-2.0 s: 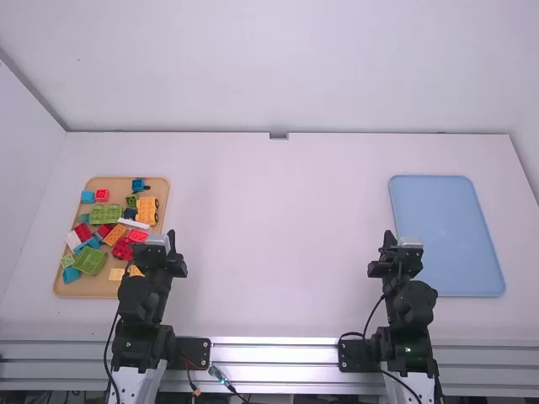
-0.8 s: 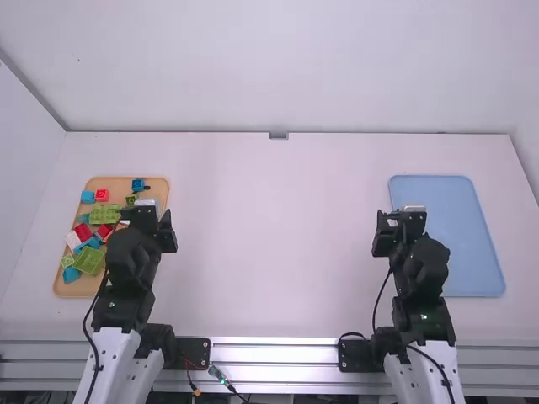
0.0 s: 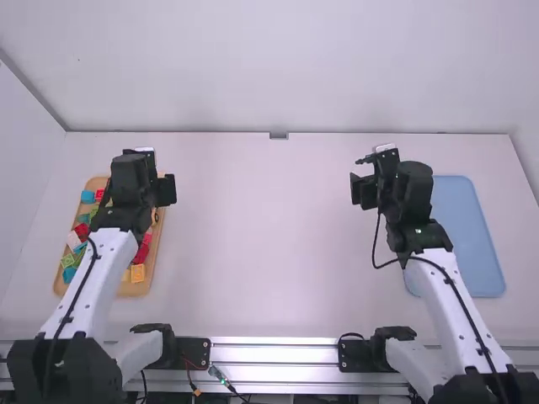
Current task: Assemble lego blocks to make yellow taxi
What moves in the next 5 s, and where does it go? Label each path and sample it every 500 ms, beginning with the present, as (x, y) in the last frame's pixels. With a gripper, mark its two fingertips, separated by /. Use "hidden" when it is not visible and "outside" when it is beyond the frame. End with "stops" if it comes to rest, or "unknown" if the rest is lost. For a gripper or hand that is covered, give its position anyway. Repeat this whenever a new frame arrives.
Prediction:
yellow wheeled car base: (147, 210) (147, 210) (147, 210) (147, 210) (147, 210) hidden hidden hidden hidden hidden (279, 229)
robot's left gripper: (134, 182)/(167, 180) (114, 179)/(151, 175) (126, 199)/(153, 198) (136, 214)/(159, 212) (137, 213)/(158, 211) (136, 213)/(159, 211) (134, 220)/(156, 218) (135, 217)/(157, 216) (140, 214)/(154, 214) (148, 196)/(165, 197) (251, 212)/(257, 228)
robot's right gripper: (352, 175)/(384, 166) (342, 166)/(378, 154) stops

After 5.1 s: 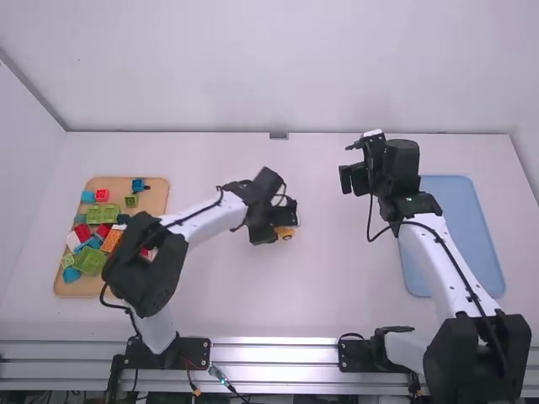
yellow wheeled car base: (279, 229) (281, 241) stops
pale yellow curved brick: hidden (120, 274) (120, 274) hidden (120, 274) (120, 274) (120, 274) (120, 274) (120, 274) (118, 269) (118, 262)
robot's left gripper: (264, 218)/(267, 235) (273, 234)/(273, 252) (267, 229)/(268, 261) (199, 193)/(226, 213) (108, 247)/(131, 218) (107, 278)/(119, 245) (112, 275)/(121, 257) (110, 282)/(119, 264) (115, 285)/(122, 267) (118, 276)/(120, 271) (111, 237)/(117, 229)

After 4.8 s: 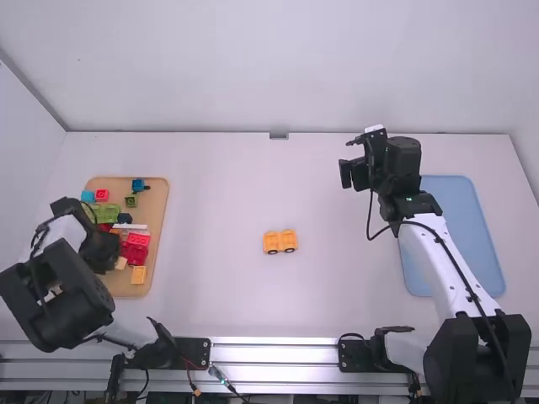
pale yellow curved brick: (118, 262) hidden hidden hidden hidden (238, 235) stops
robot's left gripper: (115, 269)/(118, 261) (144, 195)/(152, 191) (216, 201)/(221, 207) (241, 224)/(241, 232) (239, 227)/(240, 252) (240, 207)/(247, 237) (237, 204)/(242, 232) (235, 217)/(241, 247) (231, 224)/(240, 250) (233, 224)/(239, 242) (239, 230)/(243, 245)
robot's right gripper: (340, 161)/(377, 149) (340, 163)/(376, 152) (340, 167)/(376, 155) (339, 168)/(375, 156) (330, 170)/(365, 156) (330, 167)/(366, 153) (336, 166)/(372, 155) (331, 167)/(367, 156) (328, 170)/(363, 158) stops

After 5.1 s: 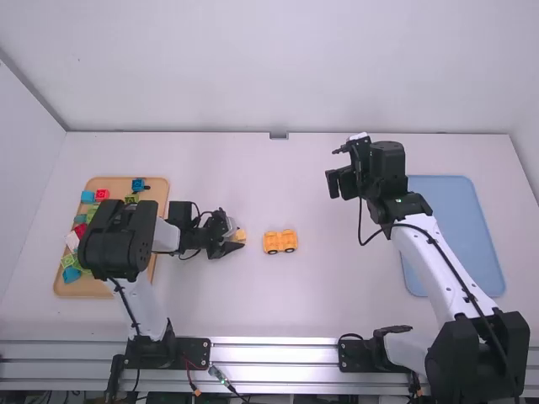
pale yellow curved brick: (237, 236) (237, 236) (236, 234) (235, 230) (236, 227) (247, 231) (259, 235) (267, 237) (270, 235) (272, 231) (272, 230)
robot's left gripper: (239, 230)/(243, 245) (235, 227)/(239, 242) (238, 231)/(240, 239) (236, 227)/(239, 235) (234, 222)/(237, 230) (246, 224)/(248, 233) (262, 230)/(263, 239) (267, 233)/(268, 242) (274, 228)/(275, 237) stops
robot's right gripper: (327, 173)/(361, 160) (327, 172)/(361, 160) (327, 173)/(361, 160) (327, 174)/(362, 161) (305, 211)/(323, 181) (295, 248)/(298, 218) (279, 256)/(277, 225) (279, 253)/(278, 228) (282, 249)/(281, 230) (282, 244)/(283, 226) (282, 244)/(283, 226)

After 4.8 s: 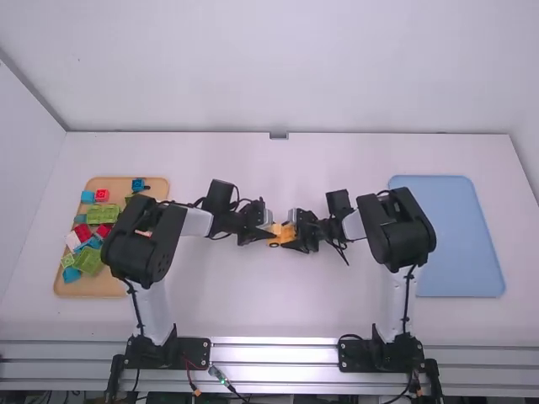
robot's left gripper: (276, 225)/(276, 234) (276, 228)/(276, 236) (277, 225)/(277, 241) (278, 226)/(278, 235) (277, 229)/(277, 237) (279, 218)/(280, 238) (278, 227)/(278, 227) (278, 232)/(278, 232) (277, 233)/(277, 233) (274, 232)/(274, 232) (265, 193)/(265, 193)

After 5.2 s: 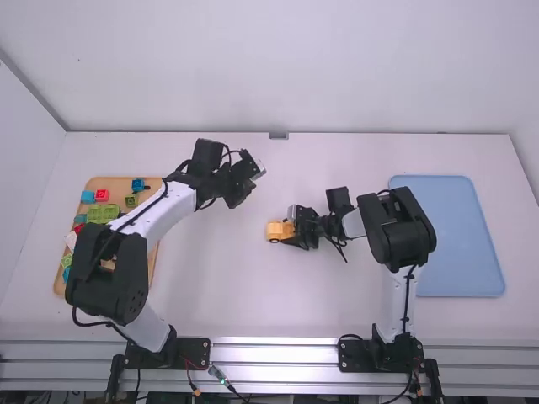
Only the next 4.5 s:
robot's left gripper: (256, 186)/(256, 186) (219, 178)/(245, 194) (199, 180)/(229, 187) (146, 213)/(176, 200) (133, 232)/(165, 220) (114, 263)/(146, 239) (135, 282)/(159, 254) (128, 288)/(152, 259) (130, 295)/(154, 267) (130, 289)/(148, 265)
robot's right gripper: (282, 240)/(284, 222) (282, 243)/(285, 216) (295, 242)/(302, 214) (301, 225)/(312, 193) (299, 210)/(311, 178) (298, 204)/(310, 171) (298, 202)/(310, 169) (292, 200)/(305, 167) (297, 197)/(311, 164) (297, 197)/(311, 165)

